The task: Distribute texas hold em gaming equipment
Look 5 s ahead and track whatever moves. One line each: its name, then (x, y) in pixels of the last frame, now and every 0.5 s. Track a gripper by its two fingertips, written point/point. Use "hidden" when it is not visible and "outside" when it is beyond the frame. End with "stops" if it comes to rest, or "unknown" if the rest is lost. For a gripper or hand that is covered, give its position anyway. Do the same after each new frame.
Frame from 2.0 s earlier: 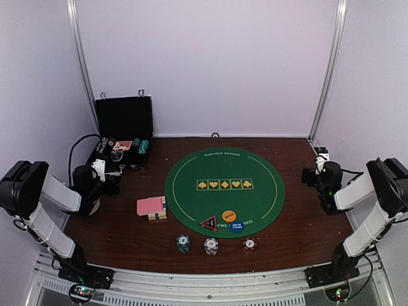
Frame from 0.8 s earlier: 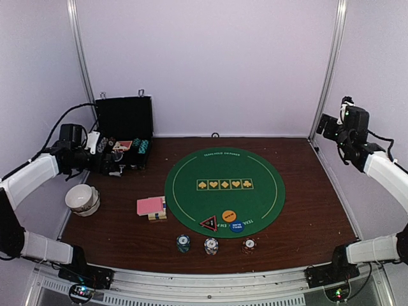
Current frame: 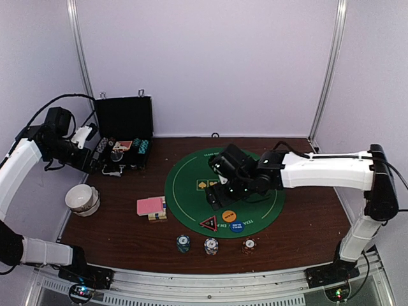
red and black triangular all-in marker: (210, 223) (210, 223) hidden hidden hidden hidden (183, 196) stops
robot's right gripper: (209, 200)/(230, 190) (202, 223)/(218, 215) (203, 231)/(218, 223) (206, 228)/(218, 223) (198, 219)/(207, 215) (184, 202)/(193, 199) (187, 202)/(202, 196) (218, 211)/(241, 204) (220, 218)/(239, 213) (223, 218)/(237, 215) (225, 212)/(236, 209)

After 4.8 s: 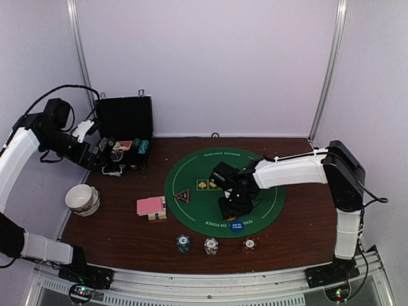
orange big blind button: (230, 215) (225, 196) (224, 177) (224, 176) (224, 175) hidden hidden (221, 163) stops
blue small blind button: (237, 226) (237, 226) (237, 226) (237, 226) (237, 226) (237, 226) (237, 226) (237, 226) (237, 226) (239, 227) (249, 227)
robot's right gripper: (225, 216)/(237, 213) (223, 195)/(233, 193) (221, 174)/(234, 172) (224, 182)/(238, 180) (220, 176)/(229, 175) (220, 166)/(228, 165) (216, 186)/(230, 182) (225, 221)/(238, 214) (226, 224)/(239, 216) (229, 225)/(240, 220) (244, 223)/(254, 218)

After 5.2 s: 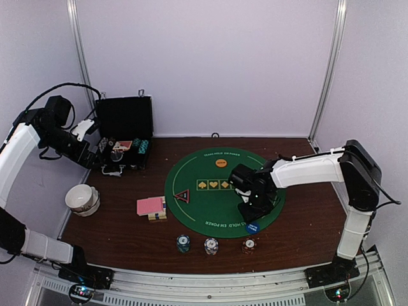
small stack of red and black poker chips: (249, 244) (249, 244) hidden hidden hidden hidden hidden (240, 164) (235, 167) stops
robot's right gripper: (247, 221)/(256, 216) (239, 219)/(259, 209) (240, 247)/(256, 236) (241, 249)/(254, 240) (242, 250)/(254, 242) (244, 248)/(253, 242) (240, 230)/(250, 224) (237, 165)/(247, 163) (232, 169)/(241, 168) (231, 167)/(241, 166) (226, 160)/(243, 157)

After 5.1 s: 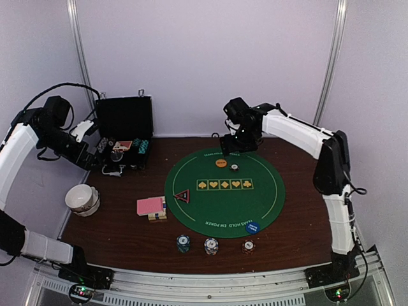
robot's right gripper: (224, 155)/(243, 151) (234, 196)/(259, 186) (245, 192)/(271, 189) (245, 211)/(271, 203) (232, 231)/(258, 218) (237, 245)/(259, 233) (236, 251)/(255, 241) (238, 251)/(254, 242) (241, 249)/(252, 243) stops

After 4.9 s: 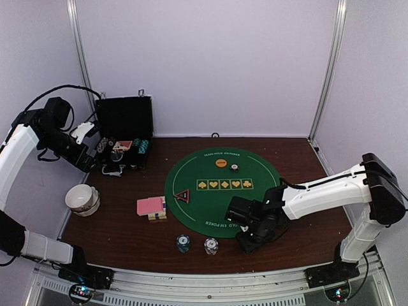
robot's right gripper: (243, 249)/(253, 243) (243, 248)/(252, 242) (225, 228)/(235, 222) (192, 208)/(201, 203) (191, 212)/(200, 207) (186, 215)/(203, 206) (201, 207)/(225, 195) (240, 230)/(265, 217) (240, 248)/(264, 234) (237, 254)/(257, 243) (239, 253)/(252, 245)

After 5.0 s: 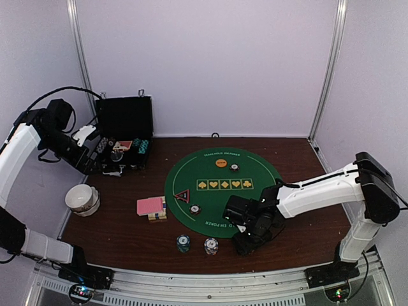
robot's right gripper: (239, 253)/(253, 245) (243, 251)/(251, 246) (240, 232)/(249, 227) (260, 211)/(269, 208) (260, 212)/(269, 209) (258, 212)/(275, 207) (226, 202)/(247, 193) (190, 235)/(214, 216) (187, 248)/(208, 228) (196, 254)/(214, 235) (201, 252)/(216, 236)

